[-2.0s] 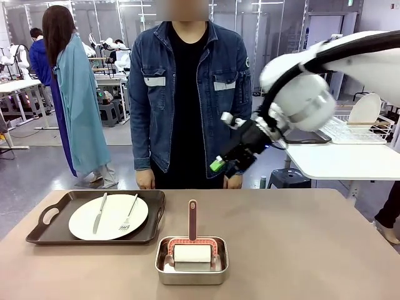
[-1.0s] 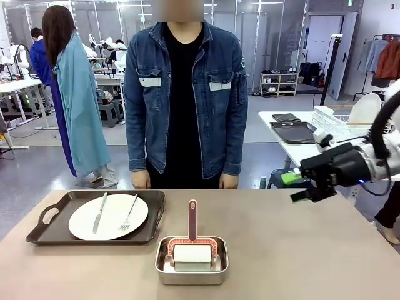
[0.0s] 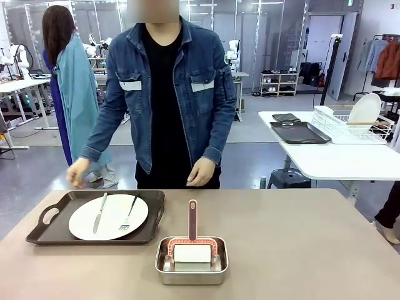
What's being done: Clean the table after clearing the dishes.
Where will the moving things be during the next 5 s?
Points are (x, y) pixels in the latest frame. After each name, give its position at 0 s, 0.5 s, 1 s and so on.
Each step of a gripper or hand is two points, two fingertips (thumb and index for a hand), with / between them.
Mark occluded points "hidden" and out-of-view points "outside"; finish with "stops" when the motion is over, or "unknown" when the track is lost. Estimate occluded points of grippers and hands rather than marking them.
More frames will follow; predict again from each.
dark brown handled tray: (99, 217) (123, 204) (146, 191) (191, 171) (257, 141) (283, 129) (298, 131) (299, 131) stops
white round plate: (109, 217) (130, 203) (152, 189) (193, 168) (257, 138) (279, 126) (289, 126) (292, 127) (296, 129) stops
silver table knife: (100, 213) (121, 200) (141, 187) (184, 168) (253, 140) (274, 128) hidden hidden hidden (296, 131) (296, 131)
silver fork: (129, 213) (149, 199) (169, 185) (207, 166) (263, 135) (275, 122) hidden hidden hidden (297, 126) (297, 126)
hand on the left: (80, 182)/(74, 187) (92, 178)/(87, 185) (104, 174)/(99, 184) (146, 160)/(143, 172) (238, 136)/(240, 149) (282, 128)/(285, 138) (305, 130)/(303, 137) (303, 131)/(301, 137) (301, 131)/(299, 138) (308, 123)/(305, 130) (313, 117)/(310, 122)
hand on the right: (189, 179)/(188, 185) (196, 175)/(194, 182) (203, 170)/(201, 179) (225, 153)/(225, 163) (261, 114)/(264, 127) (268, 103)/(271, 114) outside outside outside (286, 113)/(282, 117) (283, 115)/(277, 120)
robot's left gripper: outside outside outside outside outside (20, 150)/(31, 165) (92, 122)/(94, 134) (141, 134)/(141, 133) (180, 149)/(184, 141) (180, 150)/(185, 141) (179, 168)/(183, 162)

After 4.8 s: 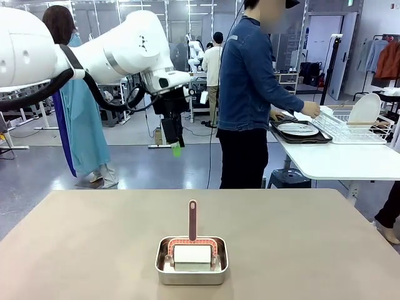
pink lint roller: (193, 241) (193, 241) (193, 241) (193, 241) (193, 241) (193, 241) (193, 241) (193, 241) (193, 241) (193, 241) (176, 225)
silver table knife: (296, 131) (296, 131) (297, 109) (296, 91) (290, 87) (293, 85) (293, 86) (291, 84) (320, 89) (333, 104) (334, 108)
dark gray dishcloth: (286, 118) (281, 116) (291, 104) (299, 92) (295, 89) (287, 87) (292, 90) (287, 91) hidden hidden hidden
hand on the left: (319, 112)/(316, 117) (304, 125)/(301, 129) (300, 108)/(299, 113) (297, 93)/(298, 97) (291, 91)/(292, 95) (294, 87)/(296, 91) (291, 89)/(292, 94) (292, 91)/(293, 95) (325, 88)/(326, 93) (332, 99)/(333, 104) (317, 112)/(316, 116)
hand on the right: (283, 115)/(277, 120) outside outside (291, 83)/(292, 84) (293, 84)/(286, 79) (286, 83)/(286, 84) (286, 84)/(289, 86) (292, 81)/(289, 85) outside outside outside
robot's left gripper: (180, 154)/(184, 146) (183, 183)/(186, 178) (197, 201)/(198, 197) (201, 214)/(201, 208) (199, 219)/(199, 212) (199, 219)/(199, 211) (197, 219)/(197, 211) (192, 223)/(193, 214) (195, 226)/(195, 217) (194, 226)/(194, 220) (193, 224)/(193, 221)

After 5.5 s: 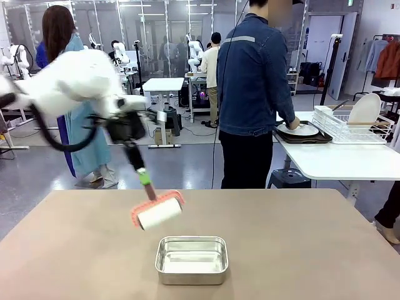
pink lint roller: (156, 204) (153, 204) (151, 203) (150, 203) (151, 205) (148, 209) (132, 212) (106, 213) (74, 215) (52, 212) (48, 207)
silver fork: (297, 126) (295, 112) (294, 98) (293, 87) (294, 86) (293, 87) (296, 90) (318, 92) (330, 107) (332, 111) (333, 112)
hand on the left: (298, 124)/(294, 128) (296, 111)/(294, 115) (294, 98)/(294, 103) (293, 88)/(294, 92) (296, 87)/(297, 92) (293, 89)/(294, 94) (298, 92)/(299, 96) (321, 90)/(322, 95) (331, 98)/(330, 105) (321, 118)/(317, 125) (313, 117)/(311, 123)
robot's left gripper: (154, 189)/(154, 188) (132, 190)/(131, 192) (133, 190)/(132, 192) (138, 190)/(136, 192) (141, 191)/(139, 194) (139, 201)/(136, 205) (129, 205)/(126, 209) (97, 209)/(95, 213) (63, 209)/(61, 214) (39, 208)/(37, 212) (33, 188)/(31, 192)

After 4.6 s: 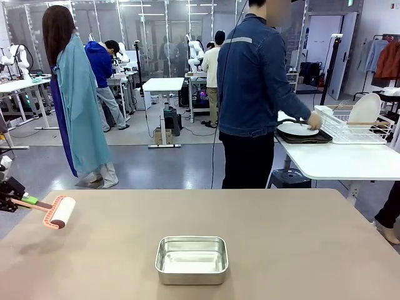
pink lint roller: (48, 211) (48, 206) (49, 201) (55, 194) (86, 178) (118, 163) (142, 179) (136, 182) (141, 183) (161, 199) (184, 218)
white round plate: (298, 129) (298, 122) (297, 114) (298, 107) (303, 106) (308, 104) (344, 91) (360, 103) (356, 110) stops
dark gray dishcloth: hidden hidden hidden (302, 101) (302, 99) (302, 97) (297, 109) hidden hidden hidden hidden
hand on the left: (318, 122)/(314, 129) (312, 116)/(310, 122) (307, 110)/(307, 115) (302, 105)/(304, 109) (304, 104)/(305, 108) (306, 103)/(306, 108) (340, 93)/(339, 98) (366, 91)/(364, 99) (369, 97)/(367, 108) (329, 116)/(325, 125) (279, 139)/(273, 145)
robot's left gripper: (36, 205)/(34, 209) (33, 185)/(32, 189) (35, 192)/(33, 196) (34, 190)/(32, 194) (56, 159)/(55, 161) (109, 133)/(111, 133) (131, 162)/(132, 160) (128, 162)/(129, 160) (131, 163)/(133, 161) (172, 184)/(172, 181) (188, 205)/(187, 202)

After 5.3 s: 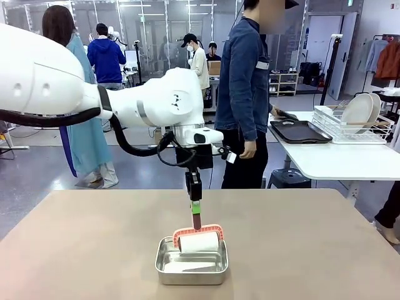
pink lint roller: (198, 229) (197, 237) (195, 240) stops
hand on the left: (249, 153)/(241, 157) (264, 148)/(259, 152) (265, 148)/(260, 152) (254, 149)/(249, 153) (207, 158)/(204, 163) (175, 164)/(172, 169) (167, 166)/(164, 171) (168, 173)/(166, 178) (169, 178)/(167, 185) (165, 179)/(163, 186) (161, 180)/(159, 187)
hand on the right: (276, 112)/(281, 116) (271, 116)/(274, 120) outside outside outside (238, 160)/(240, 165) (232, 171)/(233, 176) (237, 177)/(239, 183) (241, 183)/(243, 188) (236, 183)/(238, 188) (230, 183)/(233, 189)
robot's left gripper: (197, 213)/(196, 210) (198, 221)/(198, 217) (196, 225)/(195, 221) (196, 218)/(195, 206) (197, 215)/(196, 205) (198, 215)/(196, 205) (199, 214)/(196, 204) (172, 164)/(172, 165) (91, 168)/(102, 176) (19, 188)/(35, 202) outside/(4, 227)

